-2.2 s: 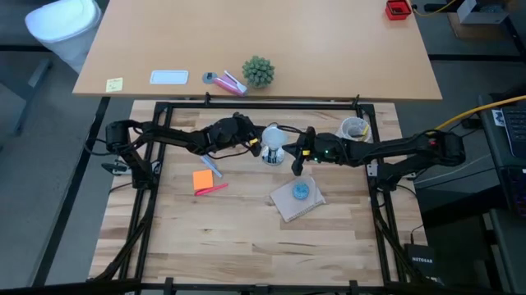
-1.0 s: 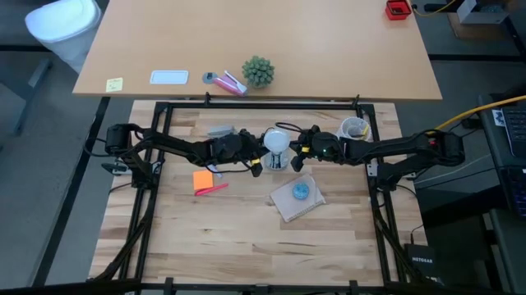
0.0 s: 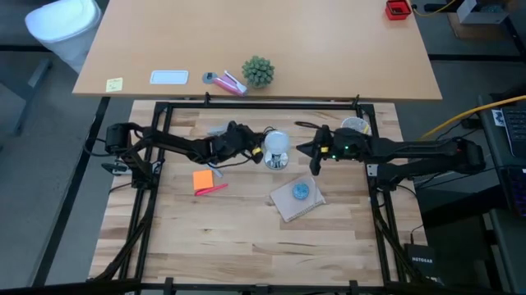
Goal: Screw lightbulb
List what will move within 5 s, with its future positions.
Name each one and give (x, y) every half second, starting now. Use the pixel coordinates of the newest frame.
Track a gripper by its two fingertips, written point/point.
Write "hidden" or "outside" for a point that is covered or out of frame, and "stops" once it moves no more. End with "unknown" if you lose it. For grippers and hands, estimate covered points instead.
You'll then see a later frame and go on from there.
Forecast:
bundled black power cord: (258, 141) (258, 141) (258, 141) (257, 144) (256, 148) (259, 167) (263, 176) (266, 171) stops
robot's left gripper: (262, 135)/(262, 135) (268, 128)/(268, 128) (269, 133)/(269, 133) (268, 137)/(268, 137) (269, 141)/(269, 141) (271, 148)/(271, 148) (272, 149)/(272, 149) (273, 151)/(273, 151) (273, 150)/(273, 150) (274, 137)/(274, 137) (271, 117)/(271, 117)
robot's right gripper: (297, 148)/(297, 148) (289, 148)/(289, 147) (287, 148)/(287, 148) (288, 145)/(288, 145) (292, 137)/(292, 137) (289, 136)/(289, 136) (287, 136)/(288, 136) (289, 134)/(289, 133) (291, 138)/(291, 138) (301, 128)/(302, 127) (302, 147)/(303, 146)

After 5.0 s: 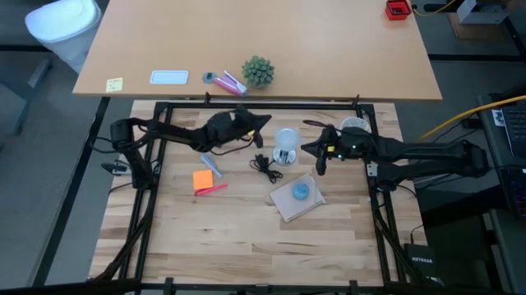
white light bulb: (287, 142) (287, 142) (287, 142) (288, 142) (290, 144) (292, 148) (288, 152) (282, 152) stops
round chrome lamp base: (284, 155) (284, 155) (285, 156) (286, 156) (288, 157) (292, 160) (289, 162) (281, 164) (278, 166) stops
bundled black power cord: (265, 168) (265, 168) (266, 169) (267, 169) (268, 170) (272, 172) (269, 174) (261, 177) stops
robot's left gripper: (271, 117)/(271, 117) (280, 122)/(280, 122) (282, 128)/(282, 128) (281, 131)/(281, 131) (283, 136)/(283, 136) (283, 143)/(283, 143) (282, 143)/(282, 143) (269, 131)/(269, 131) (269, 127)/(269, 127) (270, 131)/(270, 131) (272, 135)/(272, 135)
robot's right gripper: (302, 147)/(303, 146) (298, 150)/(298, 150) (295, 148)/(296, 148) (298, 144)/(299, 144) (300, 145)/(300, 144) (303, 141)/(303, 141) (291, 149)/(292, 149) (286, 150)/(287, 150) (300, 151)/(300, 151) (294, 161)/(294, 161) (288, 165)/(288, 165)

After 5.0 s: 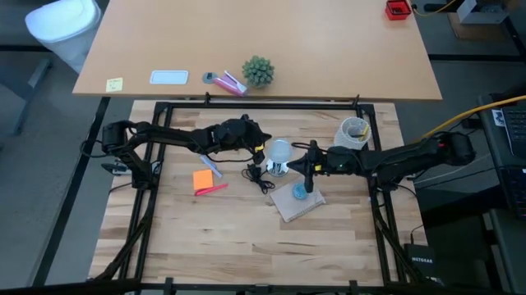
robot's left gripper: (272, 136)/(272, 136) (272, 142)/(272, 142) (271, 145)/(271, 145) (272, 152)/(272, 152) (269, 153)/(269, 153) (263, 146)/(263, 146) (267, 135)/(267, 135) (270, 135)/(270, 135) (271, 139)/(271, 139) (274, 141)/(274, 141) (275, 145)/(275, 145)
robot's right gripper: (288, 165)/(288, 165) (287, 161)/(287, 161) (289, 159)/(290, 158) (292, 156)/(292, 155) (291, 155)/(291, 155) (295, 162)/(295, 162) (306, 155)/(306, 154) (300, 158)/(300, 158) (301, 161)/(301, 160) (295, 163)/(295, 162) (296, 157)/(296, 157)

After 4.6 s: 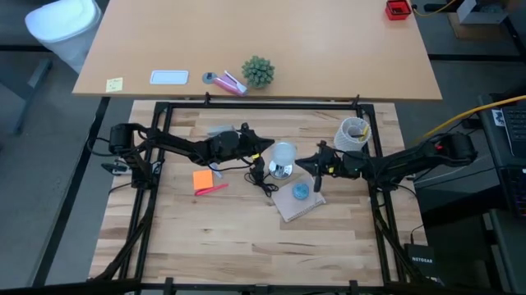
bundled black power cord: (261, 182) (261, 182) (262, 184) (263, 187) (263, 188) (261, 188) (261, 188) (261, 188) (261, 188) (261, 188) (266, 191)
robot's left gripper: (275, 141)/(275, 141) (275, 146)/(275, 146) (276, 151)/(276, 151) (275, 153)/(275, 153) (276, 163)/(276, 163) (271, 165)/(271, 165) (263, 156)/(263, 156) (267, 140)/(267, 140) (272, 147)/(272, 147) (273, 151)/(273, 151) (274, 160)/(274, 160)
robot's right gripper: (295, 162)/(295, 161) (297, 156)/(297, 156) (297, 156)/(297, 156) (298, 152)/(298, 152) (298, 152)/(299, 152) (299, 152)/(299, 151) (300, 151)/(300, 151) (297, 165)/(297, 165) (296, 162)/(296, 162) (297, 158)/(297, 157) (299, 153)/(299, 153)

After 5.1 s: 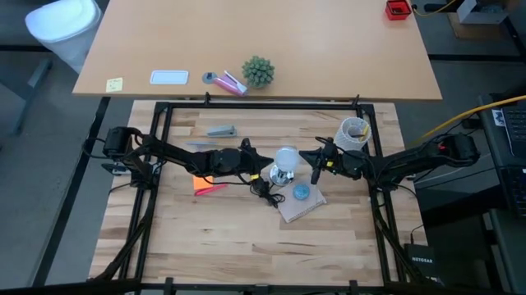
robot's left gripper: (274, 160)/(274, 160) (274, 163)/(274, 163) (274, 166)/(274, 166) (272, 168)/(272, 168) (264, 144)/(264, 144) (272, 145)/(272, 145) (274, 154)/(274, 154) (274, 158)/(274, 158) (275, 164)/(275, 164) (276, 161)/(276, 161) (275, 156)/(275, 156)
robot's right gripper: (299, 154)/(299, 153) (299, 153)/(299, 153) (299, 153)/(299, 152) (300, 157)/(300, 156) (298, 171)/(298, 171) (296, 167)/(296, 167) (297, 164)/(297, 163) (298, 157)/(298, 157) (299, 155)/(299, 155) stops

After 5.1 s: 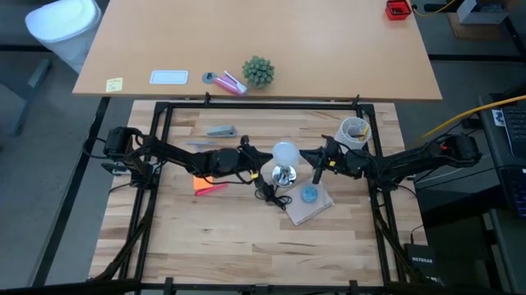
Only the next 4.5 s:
white light bulb: (285, 157) (285, 158) (262, 153) (230, 166) (232, 193) (250, 204) (258, 204) (250, 207) (238, 207) (231, 205)
robot's left gripper: (275, 155)/(275, 155) (274, 156)/(274, 156) (272, 154)/(272, 154) (247, 136)/(247, 136) (249, 138)/(249, 138) (261, 155)/(261, 155) (242, 157)/(242, 157) (209, 155)/(209, 155) (206, 161)/(206, 161) (207, 166)/(207, 166)
robot's right gripper: (299, 153)/(299, 153) (299, 153)/(299, 153) (297, 154)/(297, 154) (297, 155)/(297, 155) (297, 155)/(297, 155) (296, 156)/(296, 156) (301, 160)/(301, 160) (329, 156)/(329, 155) (329, 160)/(329, 160) (326, 164)/(325, 164)

